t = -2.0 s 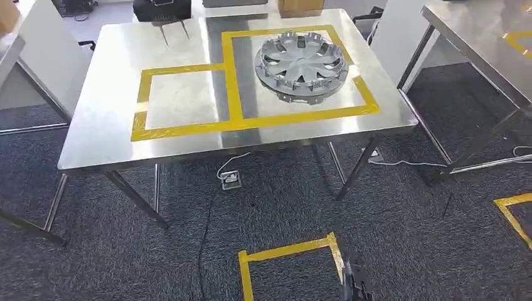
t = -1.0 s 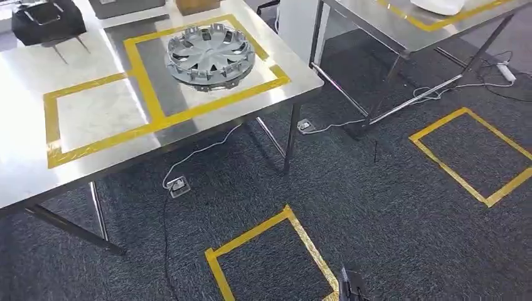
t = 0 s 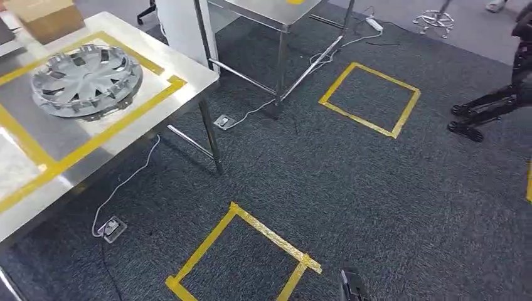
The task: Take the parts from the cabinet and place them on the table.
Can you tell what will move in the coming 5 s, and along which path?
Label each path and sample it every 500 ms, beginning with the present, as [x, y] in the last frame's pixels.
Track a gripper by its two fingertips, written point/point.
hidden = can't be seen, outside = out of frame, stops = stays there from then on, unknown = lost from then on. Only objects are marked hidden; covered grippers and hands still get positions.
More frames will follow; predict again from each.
right gripper: [343, 272]/[350, 269] [334, 275]/[342, 272] [327, 277]/[334, 274] [320, 277]/[326, 273] [317, 279]/[323, 275] [312, 277]/[319, 273] [312, 276]/[318, 272] [312, 278]/[318, 273] [318, 282]/[324, 277] [319, 279]/[325, 274] [314, 279]/[320, 274]

